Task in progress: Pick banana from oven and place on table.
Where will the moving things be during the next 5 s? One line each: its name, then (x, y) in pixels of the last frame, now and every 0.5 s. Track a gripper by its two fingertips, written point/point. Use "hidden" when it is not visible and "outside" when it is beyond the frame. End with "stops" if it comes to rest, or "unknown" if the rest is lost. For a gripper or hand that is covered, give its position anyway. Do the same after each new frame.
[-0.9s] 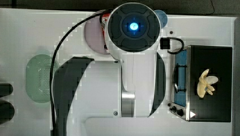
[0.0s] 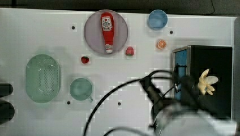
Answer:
peeled toy banana: (206, 83) (206, 83) (206, 83) (206, 83) (206, 82) (204, 78) (203, 78) hidden hidden (203, 78) (203, 78)
gripper: (166, 107)/(149, 83) (178, 93)/(166, 74) (209, 99)/(198, 82) (227, 103)/(215, 86) (216, 97)/(205, 83) (211, 86)/(206, 80) (207, 90)/(202, 85) (193, 60)/(186, 55) (127, 61)/(119, 57) (119, 79)/(114, 75) (129, 80)/(125, 76)

